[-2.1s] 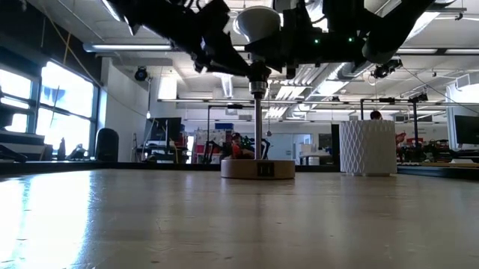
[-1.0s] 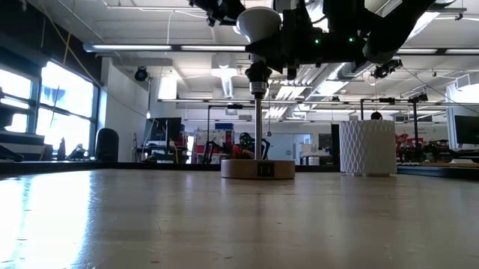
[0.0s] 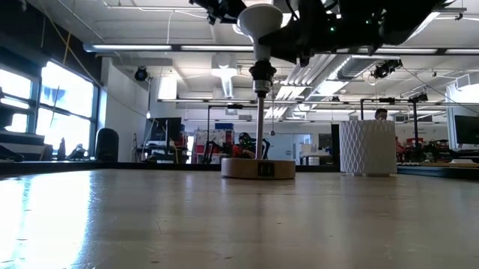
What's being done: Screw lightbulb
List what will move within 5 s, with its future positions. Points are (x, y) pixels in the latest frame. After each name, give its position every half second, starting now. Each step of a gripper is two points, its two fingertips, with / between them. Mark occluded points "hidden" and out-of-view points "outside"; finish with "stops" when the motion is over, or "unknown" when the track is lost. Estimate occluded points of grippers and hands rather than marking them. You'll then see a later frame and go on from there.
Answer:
white light bulb: (260, 30) (256, 32) (251, 34) (248, 36) (253, 35) (255, 33) (256, 31) (259, 33) (261, 34) (259, 36) (257, 37)
robot's left gripper: (256, 25)/(257, 23) (253, 18)/(255, 17) (235, 1)/(237, 0) (227, 26)/(228, 26) (240, 27)/(240, 27) (244, 19)/(244, 19) (244, 15)/(244, 15) (238, 18)/(238, 18) (240, 8)/(241, 8) (241, 7)/(242, 7) outside
robot's right gripper: (259, 44)/(262, 53) (277, 50)/(281, 58) (276, 9)/(277, 21) (258, 51)/(261, 64) (249, 41)/(251, 55) (249, 42)/(250, 50) (249, 44)/(250, 51) (253, 49)/(255, 56) (254, 50)/(256, 56) (251, 59)/(253, 66) (250, 61)/(252, 67)

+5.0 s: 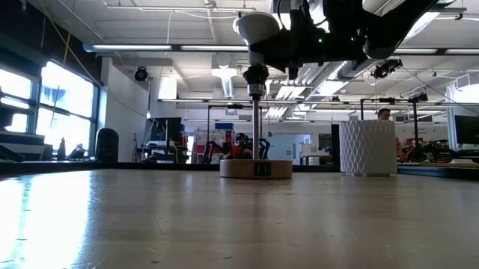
robot's left gripper: outside (258, 21)/(258, 21) (258, 21)/(258, 21) (263, 28)/(263, 28) (260, 32)/(260, 32) (253, 34)/(253, 34) (254, 23)/(254, 23) (258, 17)/(258, 17) (257, 18)/(257, 18) (258, 18)/(258, 18) (253, 16)/(253, 16)
robot's right gripper: (250, 61)/(252, 67) (250, 62)/(252, 69) (250, 64)/(251, 70) (250, 70)/(253, 78) (258, 55)/(261, 64) (272, 41)/(274, 51) (272, 37)/(274, 47) (261, 48)/(264, 58) (258, 47)/(260, 58) (251, 48)/(253, 57) (251, 48)/(253, 54)

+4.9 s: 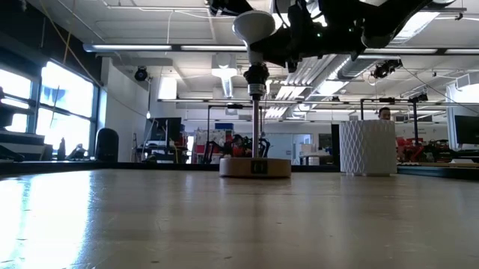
white light bulb: (254, 35) (253, 37) (250, 39) (250, 39) (252, 36) (256, 28) (254, 34) (251, 39) (245, 38) stops
robot's left gripper: (255, 18)/(255, 18) (251, 12)/(251, 12) (252, 11)/(252, 11) (251, 9)/(251, 9) outside (220, 8)/(220, 8) (220, 34)/(220, 34) (215, 48)/(215, 48) (216, 46)/(216, 46) (217, 44)/(217, 44) (216, 48)/(219, 46)
robot's right gripper: (251, 50)/(253, 56) (251, 47)/(252, 54) (246, 56)/(248, 61) (247, 58)/(249, 64) (250, 50)/(253, 57) (250, 39)/(252, 46) (251, 48)/(254, 54) (245, 58)/(249, 64) (244, 64)/(249, 72) (245, 60)/(251, 68) (259, 52)/(264, 60)

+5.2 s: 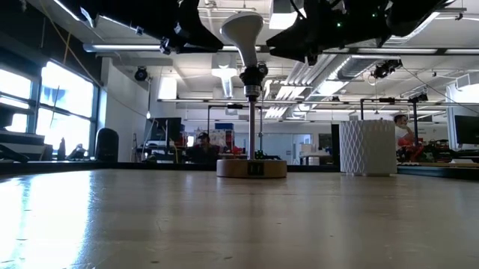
white light bulb: (245, 37) (245, 37) (245, 37) (244, 38) (246, 36) (258, 25) (264, 19) (252, 32) (255, 33) (259, 35) (259, 32)
robot's left gripper: (218, 49)/(223, 47) (216, 34)/(222, 32) (217, 26)/(223, 23) (220, 22)/(226, 18) (219, 22)/(226, 19) (216, 24)/(223, 22) (214, 15)/(221, 12) (215, 18)/(222, 16) (215, 20)/(222, 17) (215, 24)/(222, 21) (215, 20)/(222, 17)
robot's right gripper: (267, 45)/(270, 53) (265, 45)/(268, 53) (245, 46)/(250, 56) (240, 47)/(245, 55) (242, 48)/(244, 54) (246, 37)/(249, 43) (258, 28)/(259, 37) (245, 43)/(247, 51) (246, 44)/(248, 51) (257, 44)/(259, 51) (252, 43)/(254, 50)

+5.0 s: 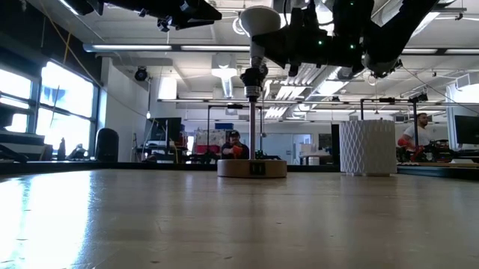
white light bulb: (259, 32) (255, 39) (254, 40) (247, 39) stops
robot's left gripper: (215, 20)/(222, 17) (215, 20)/(222, 17) (215, 20)/(222, 17) (215, 20)/(222, 17) (215, 21)/(222, 18) (209, 44)/(216, 43) (225, 43)/(228, 40) (226, 40)/(230, 37) (225, 40)/(228, 37) (214, 45)/(218, 42) (221, 40)/(225, 36)
robot's right gripper: (252, 43)/(254, 50) (249, 52)/(251, 59) (248, 58)/(250, 64) (246, 66)/(251, 74) (248, 56)/(252, 66) (265, 36)/(268, 46) (264, 14)/(264, 16) (262, 26)/(262, 26) (264, 35)/(264, 35) (265, 23)/(265, 23) (264, 28)/(264, 28)

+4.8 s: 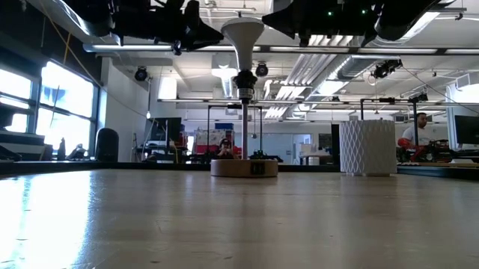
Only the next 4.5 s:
robot's left gripper: (221, 40)/(224, 37) (221, 40)/(224, 36) (216, 36)/(220, 32) (222, 34)/(225, 30) (215, 34)/(219, 29) (216, 38)/(218, 34) (218, 35)/(218, 35) (223, 29)/(223, 29) (214, 29)/(214, 29) (227, 31)/(227, 31)
robot's right gripper: (262, 22)/(262, 22) (270, 37)/(270, 37) (275, 27)/(275, 27) (267, 39)/(267, 39) (274, 47)/(274, 47) (274, 31)/(274, 31) (264, 21)/(265, 22) (263, 20)/(263, 20) (266, 24)/(266, 25) (261, 28)/(261, 28)

